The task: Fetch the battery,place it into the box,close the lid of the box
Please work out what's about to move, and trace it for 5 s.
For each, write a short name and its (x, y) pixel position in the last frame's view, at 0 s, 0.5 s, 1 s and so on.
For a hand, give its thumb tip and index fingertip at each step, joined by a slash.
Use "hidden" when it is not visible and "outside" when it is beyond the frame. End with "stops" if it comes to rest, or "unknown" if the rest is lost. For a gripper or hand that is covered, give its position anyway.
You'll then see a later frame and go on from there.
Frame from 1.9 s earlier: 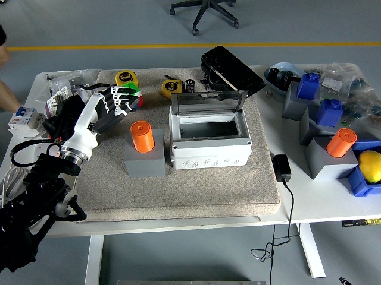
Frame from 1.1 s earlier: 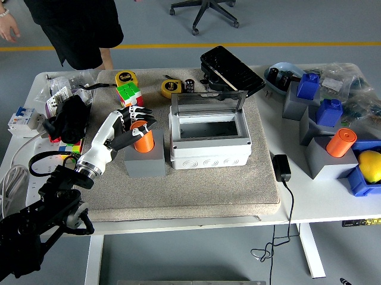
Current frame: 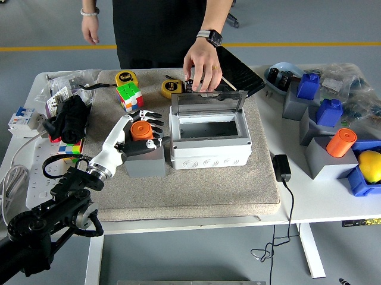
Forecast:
orange cylindrical battery: (143, 140) (145, 139) (150, 140) (164, 119) (197, 125) (215, 127) (214, 125) (208, 126) (203, 131) (213, 133) (215, 134)
left robot hand: (170, 139)/(161, 116) (168, 129)/(157, 125) (173, 130)/(162, 126) (189, 113)/(178, 105) (224, 131)/(217, 109) (242, 141)/(236, 112) (240, 139)/(236, 110) (236, 139)/(236, 110) (241, 136)/(244, 113) (249, 127)/(252, 103) (241, 107)/(240, 76)
human hand with bracelet on the left: (97, 42)/(94, 45) (109, 42)/(106, 45) (109, 50)/(106, 54) (112, 51)/(110, 55) (113, 52)/(110, 56) (113, 53)/(111, 57) stops
human hand with watch on the right: (187, 79)/(194, 90) (194, 91)/(204, 105) stops

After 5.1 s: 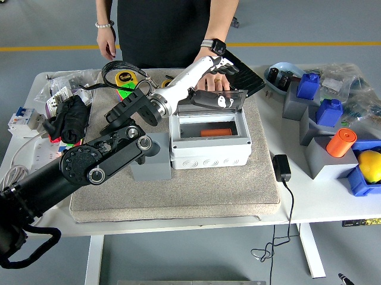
tinted transparent box lid: (208, 102) (209, 103) (210, 114) (210, 122) (210, 125) stops
left robot hand: (239, 103)/(238, 71) (236, 121)/(234, 90) (241, 142)/(250, 113) (243, 137)/(242, 107) (188, 93)/(185, 77) (113, 59)/(112, 56) (105, 62)/(102, 59) (101, 65)/(98, 62) (93, 62)/(90, 59) (94, 60)/(91, 57) (96, 60)/(93, 57)
human hand with bracelet on the left: (114, 55)/(111, 60) (114, 56)/(113, 60) (115, 56)/(113, 61) (118, 42)/(116, 47) outside outside outside outside outside outside outside
human hand with watch on the right: (194, 90)/(202, 105) (194, 90)/(202, 105) (195, 88)/(202, 103) (193, 90)/(201, 102) (142, 63)/(149, 73) outside outside outside outside outside outside

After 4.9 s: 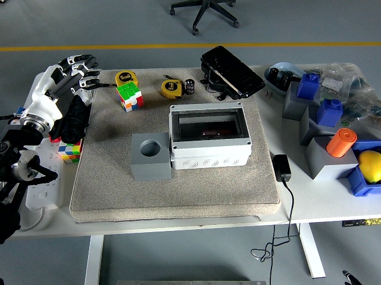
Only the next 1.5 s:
left robot hand: (95, 59)/(92, 56) (101, 62)/(97, 59) (105, 61)/(102, 58) (105, 60)/(103, 57)

